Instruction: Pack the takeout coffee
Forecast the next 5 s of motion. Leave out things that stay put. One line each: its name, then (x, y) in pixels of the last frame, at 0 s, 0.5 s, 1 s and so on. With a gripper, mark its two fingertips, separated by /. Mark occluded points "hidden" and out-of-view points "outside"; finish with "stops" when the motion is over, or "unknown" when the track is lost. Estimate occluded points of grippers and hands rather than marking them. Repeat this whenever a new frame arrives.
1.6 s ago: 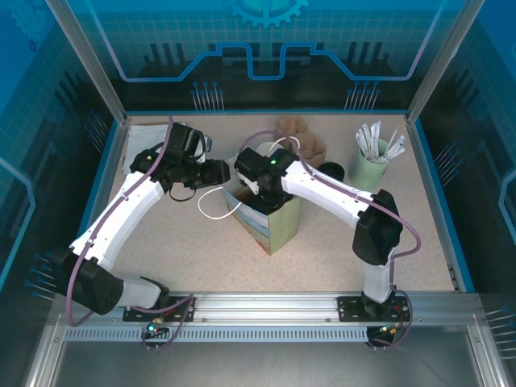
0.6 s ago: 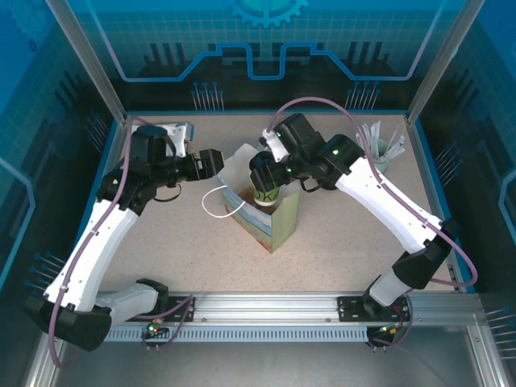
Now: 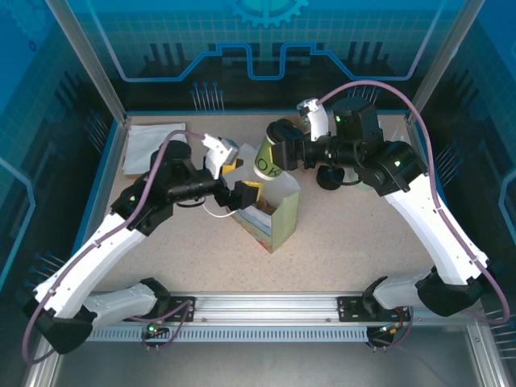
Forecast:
green coffee cup with black lid: (276, 151) (275, 151) (275, 152) (275, 154) (276, 160) (276, 162) (270, 163) (265, 171) (263, 178) (263, 184) (265, 191)
robot's left gripper: (243, 163)/(262, 185) (258, 153)/(276, 178) (263, 156)/(275, 174) (263, 156)/(274, 176) (264, 160)/(273, 180) (263, 160)/(273, 183) (221, 155)/(242, 184) (191, 163)/(215, 165) (212, 167)/(228, 165) (218, 169)/(233, 167) (217, 169)/(232, 167)
robot's right gripper: (272, 150)/(292, 143) (268, 152)/(286, 146) (269, 152)/(287, 147) (275, 159)/(295, 158) (271, 154)/(290, 156) (271, 155)/(288, 157) (270, 157)/(288, 154) (258, 175)/(277, 160) (256, 184)/(274, 167) (255, 191)/(273, 172) (257, 198)/(273, 179)

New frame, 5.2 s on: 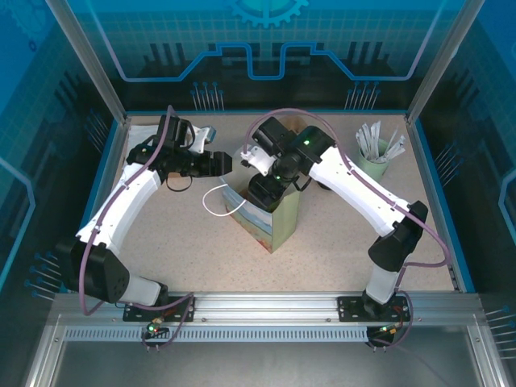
green coffee cup with black lid: (265, 193) (266, 197) (268, 201) (268, 204) (267, 204) (267, 204) (267, 205) (269, 208) (271, 210) (272, 212) hidden
robot's right gripper: (257, 201)/(273, 182) (258, 207)/(274, 188) (259, 212)/(275, 193) (261, 213)/(276, 194) (257, 209)/(272, 189) (254, 208)/(269, 190) (254, 209)/(269, 191) (262, 214)/(277, 196) (265, 219)/(280, 201) (266, 223)/(281, 205) (266, 225)/(280, 207)

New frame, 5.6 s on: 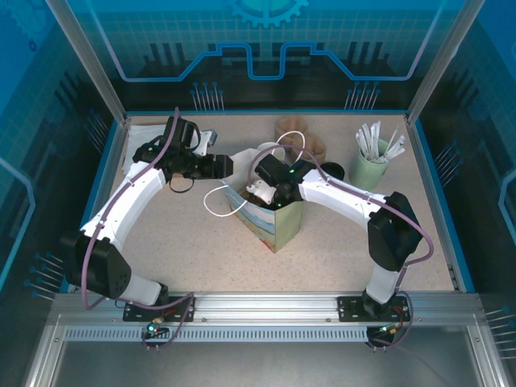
robot's left gripper: (213, 171)/(231, 170) (213, 171)/(231, 170) (212, 171)/(231, 170) (212, 172)/(231, 170) (212, 172)/(231, 171) (212, 172)/(231, 171) (217, 172)/(233, 172) (224, 171)/(236, 172) (227, 171)/(236, 172) (226, 167)/(232, 168) (223, 166)/(229, 167)
robot's right gripper: (266, 227)/(280, 208) (267, 228)/(281, 209) (267, 228)/(281, 209) (267, 228)/(281, 209) (267, 228)/(281, 209) (267, 228)/(281, 210) (267, 229)/(285, 209) (267, 227)/(286, 208) (264, 219)/(284, 201) (260, 209)/(281, 192) (257, 200)/(279, 183)

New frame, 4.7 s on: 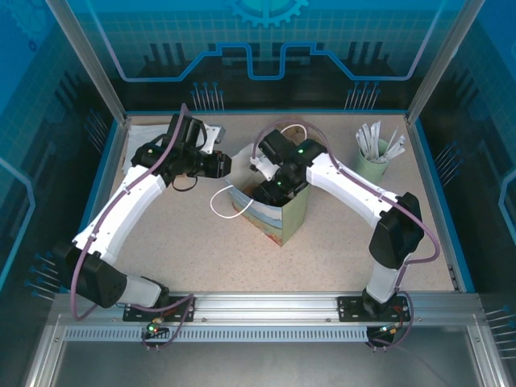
paper-wrapped straw: (368, 148) (368, 148) (368, 148) hidden hidden (368, 148) (368, 148) (365, 146) (319, 162) (272, 178) (266, 184)
robot's left gripper: (224, 166)/(230, 167) (222, 166)/(228, 166) (222, 165)/(228, 166) (214, 164)/(234, 166) (198, 163)/(223, 166) (191, 167)/(218, 169) (190, 168)/(217, 170) (190, 168)/(217, 170) (179, 168)/(209, 168) (174, 167)/(204, 166) (165, 166)/(188, 162)
robot's right gripper: (259, 206)/(280, 188) (256, 196)/(279, 179) (255, 181)/(280, 165) (311, 147)/(336, 138) (369, 152)/(390, 151) (369, 144)/(383, 143) (377, 139)/(377, 139) (383, 125)/(383, 125) (357, 131)/(357, 131) (267, 164)/(273, 160) (286, 145)/(305, 135)

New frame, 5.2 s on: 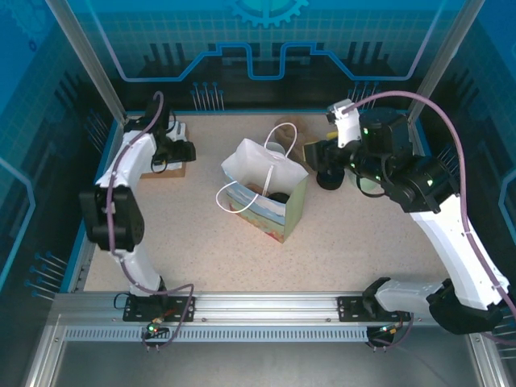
white napkin: (154, 148) (154, 148) (156, 147) (164, 136) (174, 119) (211, 150) (219, 163) (221, 166) (235, 165) (244, 172) (254, 180)
robot's left gripper: (170, 161)/(190, 159) (173, 155)/(185, 156) (176, 159)/(183, 160) (179, 159)/(179, 159) (172, 124)/(172, 124) (208, 120)/(208, 120) (218, 136)/(218, 136) (230, 141)/(230, 141) (204, 129)/(217, 154) (183, 158)/(203, 171) (184, 159)/(204, 171)
robot's right gripper: (307, 146)/(328, 138) (324, 155)/(344, 150) (324, 156)/(344, 151) (324, 156)/(345, 151) (310, 154)/(335, 145) (251, 155)/(264, 118) (218, 175)/(218, 133) (219, 153)/(219, 149) (247, 134)/(247, 133) (261, 144)/(261, 143) (268, 163)/(268, 163)

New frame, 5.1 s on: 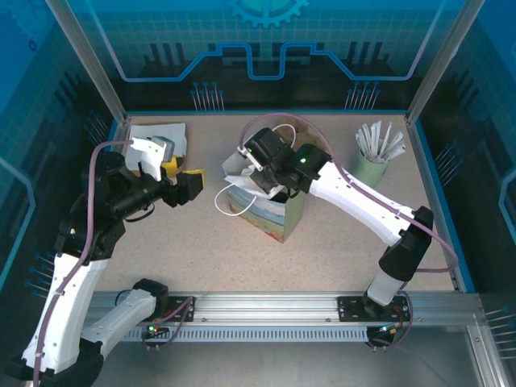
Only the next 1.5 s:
white napkin: (256, 181) (268, 185) (272, 183) (272, 183)
robot's left gripper: (184, 160)/(204, 171) (184, 160)/(205, 172) (166, 173)/(197, 175) (150, 202)/(177, 192)
robot's right gripper: (265, 171)/(265, 170) (254, 179)/(267, 165) (311, 171)/(345, 156) (349, 198)/(381, 198)

